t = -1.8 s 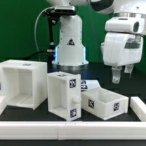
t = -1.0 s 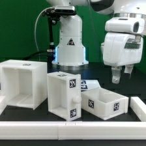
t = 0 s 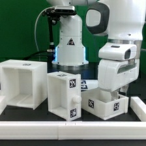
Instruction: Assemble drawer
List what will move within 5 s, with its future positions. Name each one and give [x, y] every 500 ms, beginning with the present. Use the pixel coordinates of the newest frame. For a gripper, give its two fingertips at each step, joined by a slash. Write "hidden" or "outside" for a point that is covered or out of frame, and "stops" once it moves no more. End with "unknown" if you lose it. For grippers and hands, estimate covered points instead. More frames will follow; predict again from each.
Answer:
white drawer tray: [104, 103] [102, 94] [100, 86] [104, 85] [109, 85] [113, 85] [114, 86] stops
gripper: [116, 102]/[122, 98] [119, 98]/[119, 97] [112, 85]/[113, 85] [114, 86]/[115, 86] [122, 86]/[123, 85] [127, 86]/[127, 85] [116, 80]/[130, 77] [114, 69]/[134, 66] [109, 62]/[131, 59] [109, 60]/[133, 57] [83, 67]/[112, 63]

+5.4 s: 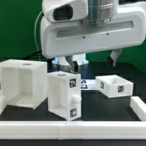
white drawer tray with knob: [64, 95] [64, 95] [64, 95] [65, 95] [62, 95] [56, 95] [64, 90] [72, 84] [72, 85] stops
gripper: [78, 70]/[107, 66] [63, 81]/[92, 77] [56, 89]/[85, 85] [57, 89]/[83, 88] [60, 90]/[80, 89] [70, 89]/[71, 89] [80, 80]/[82, 80] [85, 78]/[86, 78] [85, 81]/[87, 81] [85, 79]/[86, 79] [84, 76]/[86, 76]

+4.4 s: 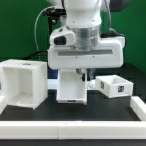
white drawer tray with knob: [72, 85] [72, 86] [72, 87] [73, 89] [73, 91] stops
gripper: [85, 80]/[87, 80] [84, 76]/[86, 76] [85, 82]/[86, 81] [82, 85]/[88, 85] [76, 83]/[95, 83] [75, 71]/[97, 70] [69, 66]/[92, 64] [64, 65]/[89, 62] [59, 62]/[84, 57] [57, 62]/[81, 55] [38, 66]/[59, 53]

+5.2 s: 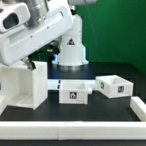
gripper: [34, 67]/[54, 54] [33, 69]/[49, 54] [32, 71]/[46, 54] [18, 76]/[31, 59] [17, 77]/[29, 59] [13, 80]/[24, 62] [14, 80]/[24, 62] [19, 82]/[26, 61] [19, 83]/[26, 61] [23, 71]/[26, 63] [25, 68]/[26, 63]

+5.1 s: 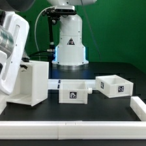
white drawer tray with knob: [73, 91] [76, 91] [79, 91] stops
large white drawer housing: [24, 81] [33, 86] [42, 92] [45, 94] stops
gripper: [25, 67]/[26, 63] [27, 57]/[28, 53] [26, 56]/[27, 53] [26, 54]/[27, 51] [23, 63]/[36, 46] [15, 63]/[34, 47] [16, 62]/[35, 47] [7, 66]/[31, 55] outside/[24, 61] [8, 74]/[32, 69] [8, 75]/[33, 72]

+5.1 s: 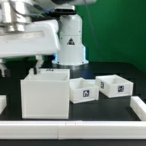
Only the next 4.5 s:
large white drawer housing: [45, 94] [45, 94] [45, 94] [42, 94] [42, 94] [47, 78] [52, 69] [60, 66] [55, 67] [51, 66]
gripper: [10, 76]/[35, 75] [9, 85]/[33, 86] [13, 85]/[37, 86] [22, 85]/[28, 86] [24, 86]/[25, 86] [27, 74]/[28, 74] [35, 68]/[36, 67] [38, 60]/[39, 60] [41, 62]/[42, 62] [29, 61]/[31, 61]

